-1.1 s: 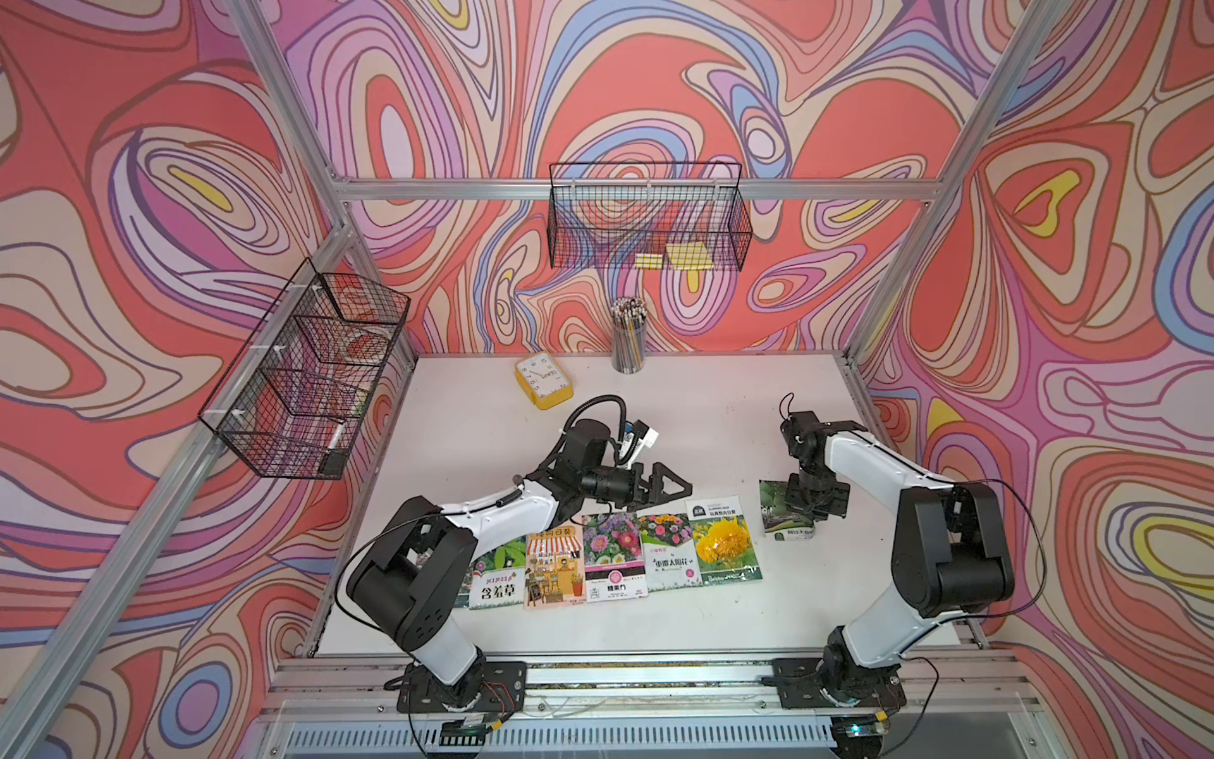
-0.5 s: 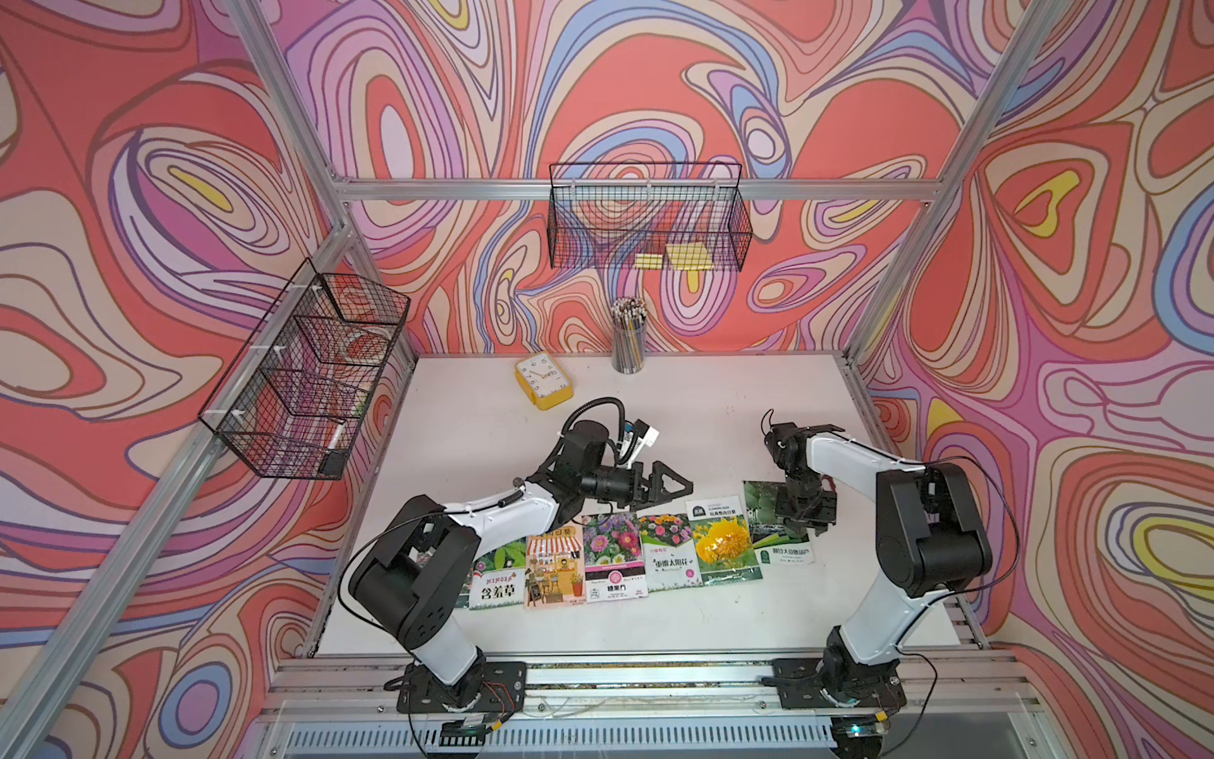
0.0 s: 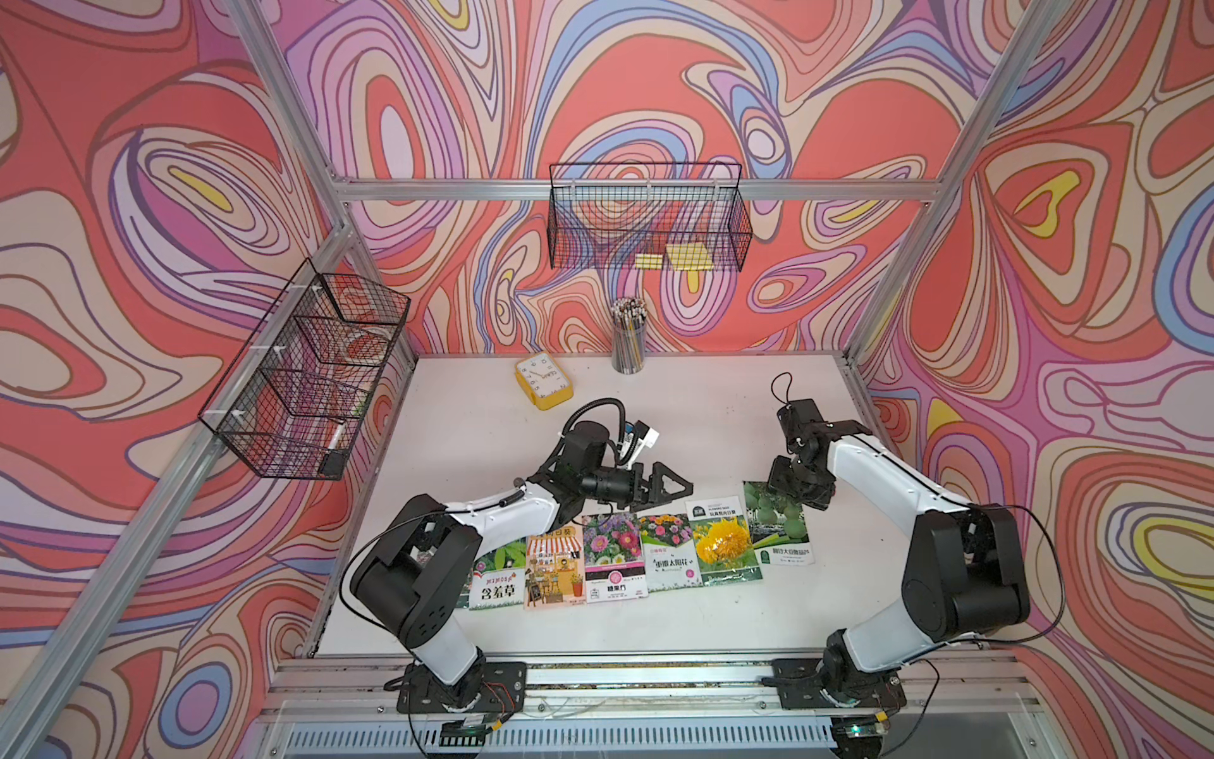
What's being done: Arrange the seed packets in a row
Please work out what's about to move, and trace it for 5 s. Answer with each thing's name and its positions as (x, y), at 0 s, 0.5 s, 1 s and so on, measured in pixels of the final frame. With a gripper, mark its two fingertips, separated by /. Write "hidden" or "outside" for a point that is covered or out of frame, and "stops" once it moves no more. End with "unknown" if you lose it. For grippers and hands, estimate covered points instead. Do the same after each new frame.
robot's left gripper: (672, 498)/(692, 490) (666, 504)/(689, 496) (666, 509)/(690, 500) (667, 512)/(693, 503) (663, 505)/(694, 500) (564, 427)/(609, 425) (531, 448)/(576, 439) (537, 456)/(581, 446) (541, 452)/(584, 442) (528, 448)/(573, 439) (452, 477)/(499, 467)
robot's right gripper: (775, 492)/(806, 502) (738, 477)/(764, 489) (737, 484)/(762, 497) (737, 494)/(761, 509) (735, 478)/(766, 499) (758, 432)/(803, 450) (785, 486)/(825, 514) (784, 487)/(815, 522) (782, 502)/(812, 541) (794, 493)/(828, 531) (773, 430)/(817, 445)

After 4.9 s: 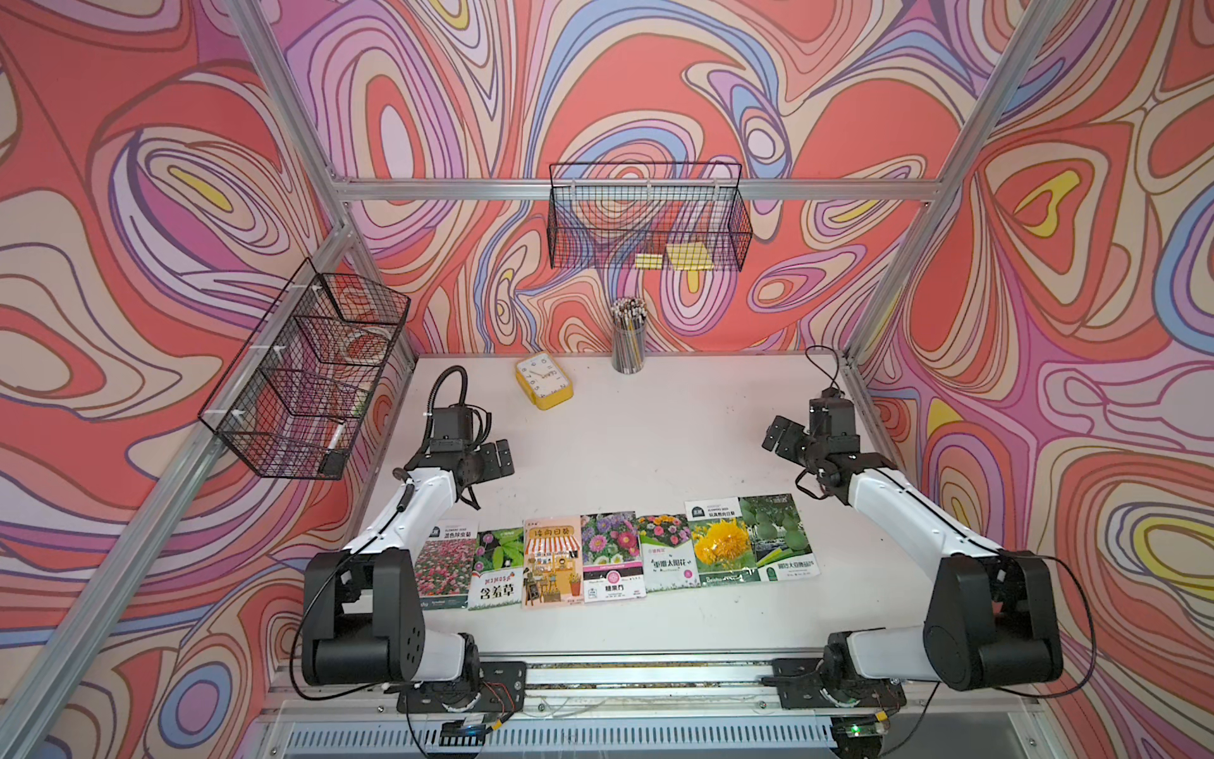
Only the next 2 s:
robot's right gripper: (772, 430)/(814, 448) (786, 451)/(832, 464) (767, 444)/(812, 449) stops

